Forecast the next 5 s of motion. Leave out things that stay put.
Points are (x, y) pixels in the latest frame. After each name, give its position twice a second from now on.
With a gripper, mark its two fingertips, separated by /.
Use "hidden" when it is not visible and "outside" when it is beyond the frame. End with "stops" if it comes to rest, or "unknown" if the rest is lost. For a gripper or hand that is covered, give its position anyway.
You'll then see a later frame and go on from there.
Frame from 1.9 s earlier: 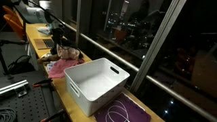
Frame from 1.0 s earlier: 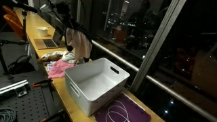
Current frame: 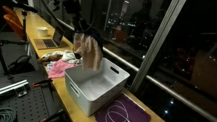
peach cloth: (88, 51) (94, 52) (99, 52) (93, 65) (92, 70) (92, 73) (99, 79) (93, 89) (92, 92) stops
navy cloth: (88, 45) (92, 47) (97, 49) (92, 59) (91, 62) (92, 64) (99, 69) (94, 80) (93, 82) stops
gripper: (85, 37)/(85, 37) (98, 32)/(98, 32) (97, 37)/(97, 37) (89, 53)/(89, 53) (89, 58)/(89, 58) (90, 60)/(90, 60) (96, 64)/(96, 64) (97, 64)/(94, 62) (94, 53)/(87, 50) (76, 44)/(70, 41) (70, 44)/(64, 42)

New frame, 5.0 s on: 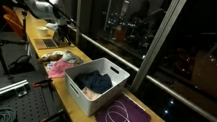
light grey cloth: (72, 57) (72, 57) (73, 59) (73, 60) (74, 61) (75, 63) (75, 61) (79, 57) (83, 53) (87, 50) (90, 55)
brown plush toy: (50, 59) (50, 59) (50, 59) (50, 59) (52, 60) (56, 62) stops
off-white towel: (54, 56) (54, 56) (54, 56) (54, 56) (56, 57) (59, 59) (60, 58) (61, 58) stops
lavender patterned garment: (52, 66) (52, 66) (52, 66) (52, 67) (53, 67) (55, 70) stops
pink cloth: (63, 68) (63, 68) (63, 68) (63, 69) (63, 70) (64, 72) stops
gripper: (70, 44)/(64, 42) (71, 53)/(65, 51) (69, 61)/(64, 58) (69, 64)/(65, 61) (70, 65)/(69, 63) (73, 66)/(73, 66) (73, 63)/(73, 63) (75, 57)/(75, 57) (81, 50)/(81, 50) (87, 49)/(87, 49) (91, 54)/(91, 54)

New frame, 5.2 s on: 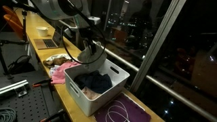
light grey cloth: (92, 57) (94, 61) (93, 70) (93, 74) stops
brown plush toy: (57, 62) (57, 62) (57, 62) (57, 62) (57, 62) (57, 62) (57, 62) (57, 62) (58, 63) (59, 61) (63, 56)
gripper: (93, 56)/(93, 56) (96, 59)/(96, 59) (95, 62)/(92, 60) (92, 55)/(86, 52) (81, 50)/(75, 47) (66, 54)/(61, 50) (60, 60)/(56, 57) (61, 64)/(56, 60) (61, 65)/(58, 63) (60, 63)/(59, 63) (64, 57)/(64, 56)

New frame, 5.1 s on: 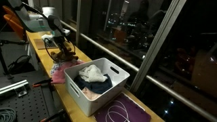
brown plush toy: (64, 56) (69, 49) (76, 43) (82, 35) (89, 10) (86, 10) (91, 24) (97, 39) (107, 67) (113, 81) (113, 81)
off-white towel: (65, 59) (70, 57) (75, 54) (78, 53) (86, 42) (92, 39) (94, 50) (96, 61) (96, 71) (95, 75) (95, 75)
lavender patterned garment: (58, 67) (61, 65) (65, 64) (67, 68) (68, 70) stops
gripper: (65, 56)/(65, 55) (72, 49)/(72, 49) (78, 43)/(78, 43) (84, 37)/(84, 36) (91, 12)/(91, 12) outside (104, 20)/(103, 21) (104, 40)/(103, 40) (108, 46)/(102, 44) (96, 43)/(88, 41) (77, 50)/(71, 47)

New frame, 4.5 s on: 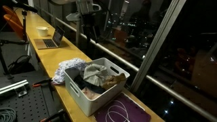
lavender patterned garment: (69, 69) (69, 69) (69, 69) (69, 70) (68, 70) (65, 70) (62, 70) (62, 65) (64, 57) (67, 49) (83, 35)
pink cloth: hidden hidden hidden hidden hidden hidden (74, 61) (75, 54) (78, 42) (81, 31) hidden
gripper: (97, 43)/(90, 41) (78, 49)/(72, 47) (79, 53)/(72, 52) (79, 60)/(72, 60) (78, 72)/(71, 70) (75, 74)/(70, 72) (70, 70)/(69, 70) (64, 65)/(64, 65) (67, 53)/(66, 53) (74, 40)/(74, 40) (87, 23)/(87, 23)

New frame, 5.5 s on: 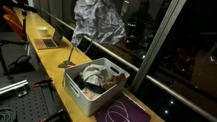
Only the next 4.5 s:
lavender patterned garment: (98, 22) (108, 9) (115, 2) (105, 18) (91, 43) (89, 58) (96, 60) (105, 65) (104, 77) (103, 81)
pink cloth: hidden hidden hidden hidden (107, 20) (106, 32) (111, 35) (119, 44) (118, 62) (117, 67)
gripper: (107, 2)/(106, 2) outside outside outside (98, 34)/(98, 34) (98, 46)/(98, 46) (104, 45)/(104, 45) (115, 42)/(109, 41) (108, 39)/(100, 39) (79, 41)/(73, 40)

